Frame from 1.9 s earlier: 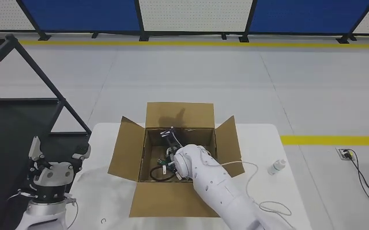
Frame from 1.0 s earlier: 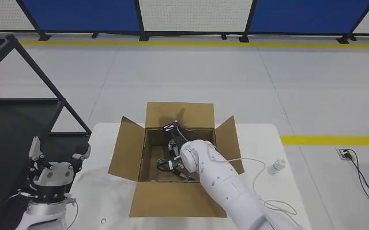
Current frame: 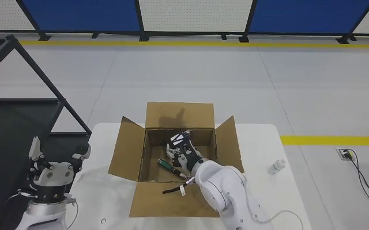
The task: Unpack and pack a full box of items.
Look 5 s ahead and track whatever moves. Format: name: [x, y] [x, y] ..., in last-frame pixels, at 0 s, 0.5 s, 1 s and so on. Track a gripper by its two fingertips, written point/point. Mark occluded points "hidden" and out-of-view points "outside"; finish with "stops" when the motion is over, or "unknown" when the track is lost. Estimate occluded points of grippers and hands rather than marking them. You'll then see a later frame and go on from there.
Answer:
silver metal cylinder: [172, 149] [173, 145] [233, 152] [273, 168] [261, 173] [260, 173] [259, 174] hidden hidden hidden [261, 174]
robot's right gripper: [169, 151]/[181, 144] [169, 149]/[181, 141] [233, 152]/[247, 146] [268, 174]/[281, 172] [256, 173]/[268, 174] [252, 174]/[265, 175] [254, 173]/[267, 175] [250, 172]/[275, 177] [257, 162]/[292, 166] [199, 172]/[238, 146] [194, 172]/[233, 146]

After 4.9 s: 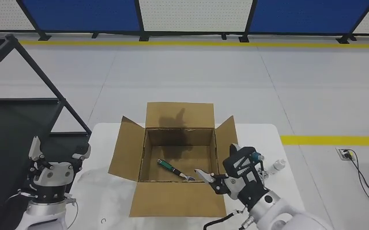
open cardboard box: [179, 159] [179, 159] [179, 159] [179, 159] [179, 159] [179, 159] [179, 159] [179, 159] [178, 163] [178, 167] [178, 167]
green-handled ratchet wrench: [176, 171] [176, 171] [176, 171] [176, 171] [176, 171] [176, 171] [176, 171] [176, 171] [175, 175] [175, 179] [175, 179]
robot's left gripper: [89, 144]/[32, 138] [85, 143]/[26, 137] [67, 141]/[1, 135] stops
robot's right gripper: [195, 172]/[233, 146] [162, 167]/[199, 138] [153, 160]/[184, 140] [153, 163]/[184, 142] [163, 167]/[188, 146] [164, 169]/[188, 147] [161, 177]/[184, 154] [158, 184]/[181, 159] [161, 195]/[183, 166] [166, 183]/[184, 153] [170, 181]/[186, 153]

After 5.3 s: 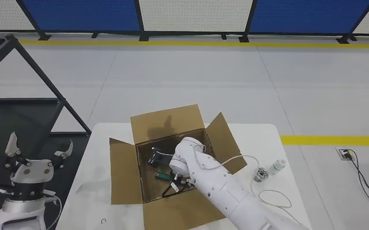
green-handled ratchet wrench: [175, 179] [175, 179] [175, 179] [175, 179] [174, 175] [172, 168] [177, 169] [181, 160] [180, 156] [221, 154] [257, 166]
robot's left gripper: [72, 141]/[9, 134] [84, 142]/[25, 133] [87, 141]/[30, 132] [85, 141]/[27, 133] [82, 141]/[23, 134] [85, 142]/[25, 135] [74, 146]/[7, 143] [71, 164]/outside [62, 169]/outside [83, 171]/[12, 169] [87, 170]/[17, 167]
robot's right gripper: [171, 185]/[185, 156] [173, 189]/[183, 159] [176, 184]/[180, 170] [175, 183]/[178, 175] [177, 178]/[178, 176] [172, 167]/[173, 165] [178, 170]/[179, 167] [182, 159]/[184, 157] [177, 157]/[179, 154] [215, 151]/[219, 149] [265, 166]/[269, 165]

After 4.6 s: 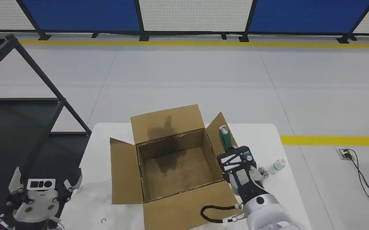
green-handled ratchet wrench: [232, 154] [263, 169] [281, 180] [286, 188] [284, 188] [281, 187] stops
robot's left gripper: [84, 171]/[13, 168] [87, 170]/[18, 167] [87, 170]/[18, 167] [87, 170]/[18, 167] [87, 170]/[18, 167] [87, 170]/[18, 167] [87, 170]/[18, 167] [87, 170]/[18, 167] [87, 170]/[18, 167] [91, 188]/[28, 180] [116, 219]/[85, 201]
robot's right gripper: [226, 151]/[230, 150] [273, 171]/[277, 171] [272, 172]/[276, 172] [284, 190]/[287, 191] [276, 191]/[279, 192] [279, 188]/[281, 190] [280, 186]/[283, 188] [278, 184]/[285, 191] [284, 179]/[300, 194] [261, 188]/[288, 197] [253, 200]/[279, 200]

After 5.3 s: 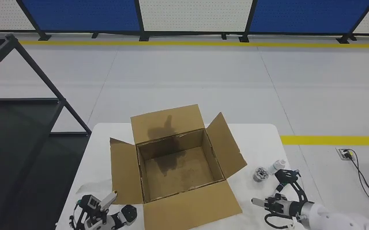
robot's left gripper: [135, 211]/[113, 192] [138, 200]/[114, 181] [137, 205]/[112, 185] [135, 194]/[107, 175] [132, 187]/[103, 169] [117, 200]/[69, 186] [90, 192]/[15, 186] [71, 185]/outside stops
robot's right gripper: [252, 201]/[278, 201] [253, 201]/[279, 202] [254, 200]/[280, 201] [254, 199]/[281, 200] [257, 199]/[283, 202] [272, 191]/[304, 208] [269, 189]/[303, 206] [267, 184]/[301, 202] [269, 180]/[299, 200] [272, 183]/[294, 200] [275, 184]/[290, 197]

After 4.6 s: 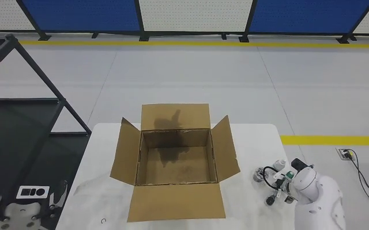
green-handled ratchet wrench: [280, 188] [280, 188] [280, 188] [280, 188] [280, 188] [280, 188] [280, 188] [284, 188] [289, 188] [293, 189] [292, 188]
robot's right gripper: [273, 183]/[292, 199] [275, 184]/[290, 197] [272, 183]/[290, 200] [268, 178]/[298, 205] [270, 176]/[300, 204] [275, 181]/[291, 195] [276, 182]/[289, 193] [278, 184]/[285, 190] [285, 186]/[287, 188] [294, 186]/[296, 188] [291, 184]/[293, 185]

